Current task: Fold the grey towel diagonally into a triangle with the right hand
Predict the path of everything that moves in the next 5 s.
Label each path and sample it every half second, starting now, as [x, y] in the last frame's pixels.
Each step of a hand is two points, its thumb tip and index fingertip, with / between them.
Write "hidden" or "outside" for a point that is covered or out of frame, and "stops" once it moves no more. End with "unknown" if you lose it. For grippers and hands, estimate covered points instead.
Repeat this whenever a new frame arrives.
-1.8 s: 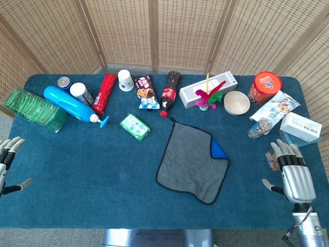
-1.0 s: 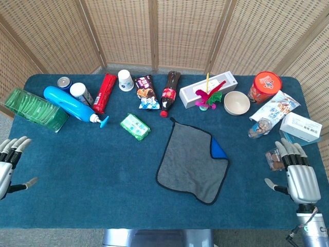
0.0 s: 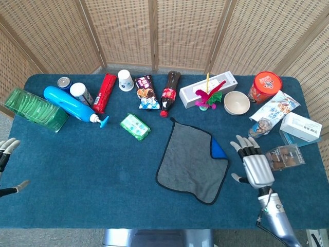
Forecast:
right robot hand: [232, 174]/[231, 143] [225, 170]/[222, 140] [219, 166]/[215, 139] [217, 164]/[214, 140] [219, 161]/[216, 140] [220, 159]/[218, 143] [220, 158]/[220, 150] [221, 157]/[222, 151] [220, 156]/[221, 152] [213, 162]/[214, 156] [206, 170]/[206, 164]

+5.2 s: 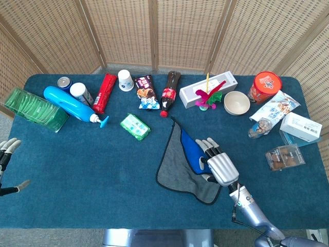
right robot hand: [203, 175]/[202, 169] [195, 175]/[194, 170] [185, 176]/[185, 171] [178, 177]/[178, 172] [172, 181]/[172, 176] [167, 183]/[167, 178] [166, 184]/[166, 179] [166, 186]/[167, 181] [163, 188]/[163, 180] [155, 190]/[157, 172] [161, 183]/[163, 163]

